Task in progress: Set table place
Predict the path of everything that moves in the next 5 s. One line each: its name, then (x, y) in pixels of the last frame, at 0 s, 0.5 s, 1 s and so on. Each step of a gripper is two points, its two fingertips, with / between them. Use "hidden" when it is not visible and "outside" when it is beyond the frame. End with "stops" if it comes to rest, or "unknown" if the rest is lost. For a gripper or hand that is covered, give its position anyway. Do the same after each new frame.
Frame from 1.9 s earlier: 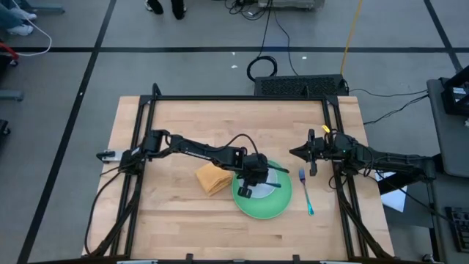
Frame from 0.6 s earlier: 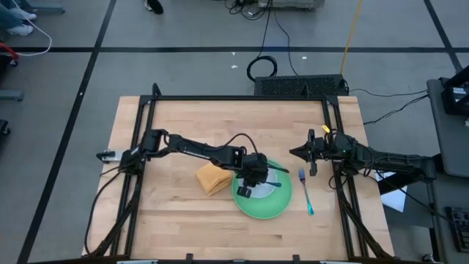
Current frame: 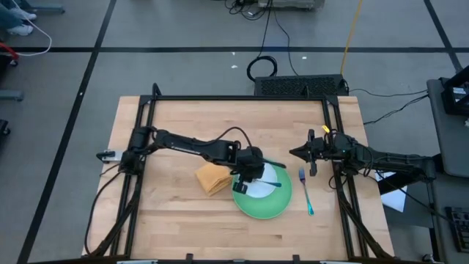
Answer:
robot's left gripper: (259, 174)/(257, 178) (258, 171)/(257, 175) (250, 168)/(250, 168) (232, 153)/(232, 153) (209, 139)/(209, 139) (193, 151)/(193, 151) (190, 136)/(190, 136) (191, 139)/(191, 139) (188, 152)/(188, 152) (184, 151)/(184, 151) (185, 157)/(185, 157)

